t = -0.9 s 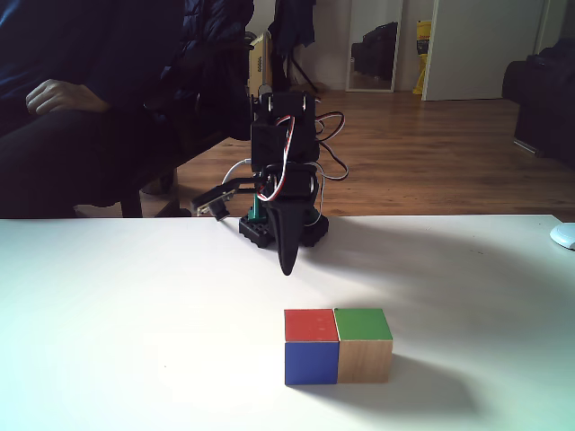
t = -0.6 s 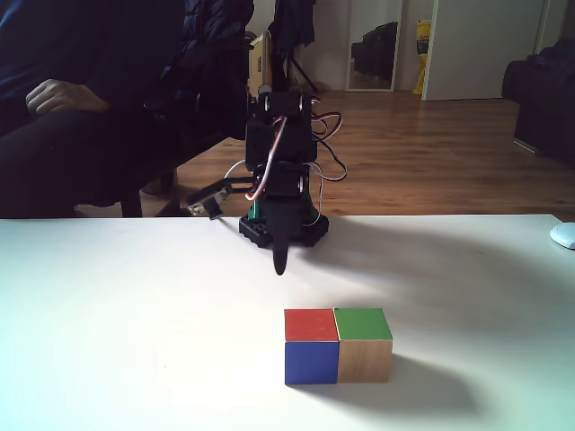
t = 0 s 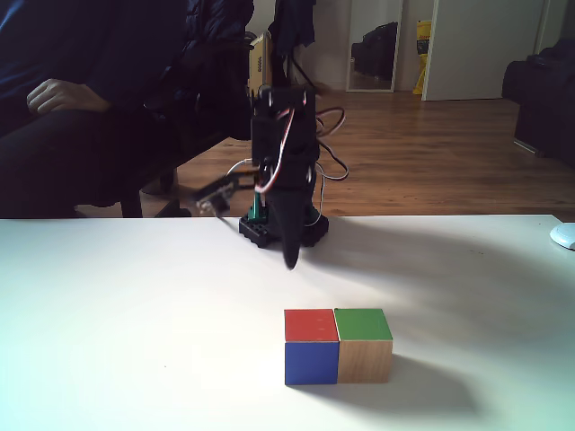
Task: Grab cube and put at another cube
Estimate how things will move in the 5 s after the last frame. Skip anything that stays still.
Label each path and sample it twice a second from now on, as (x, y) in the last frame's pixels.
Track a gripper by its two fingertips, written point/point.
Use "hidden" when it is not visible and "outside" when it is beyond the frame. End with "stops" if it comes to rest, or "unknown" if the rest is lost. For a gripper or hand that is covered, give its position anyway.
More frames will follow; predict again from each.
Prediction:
green-topped wooden cube: (362, 346) (362, 346) (362, 346) (362, 346) (362, 346) (362, 346) (362, 346) (362, 347) (368, 339) (368, 307) (346, 261)
black robot gripper: (291, 268)/(291, 262) (314, 242)/(313, 237) (363, 283)/(360, 276) (390, 337)/(382, 306) (369, 361)/(364, 318) (353, 375)/(350, 326) (349, 379)/(347, 332) (349, 377)/(348, 335) (355, 363)/(353, 327) (354, 329)/(354, 296) (329, 279)/(333, 251)

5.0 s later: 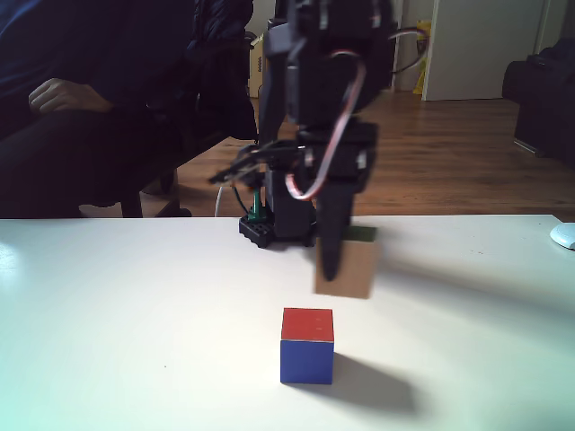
green-topped wooden cube: (346, 261) (329, 279) (311, 294) (306, 300) stops
black robot gripper: (329, 279)/(333, 251) (312, 298)/(320, 268) (291, 314)/(304, 282) (285, 322)/(300, 289) (286, 331)/(303, 288) (304, 268)/(315, 236) (317, 195)/(314, 180) (312, 221)/(309, 210) (306, 265)/(305, 257) (303, 274)/(302, 268) (302, 275)/(301, 268)

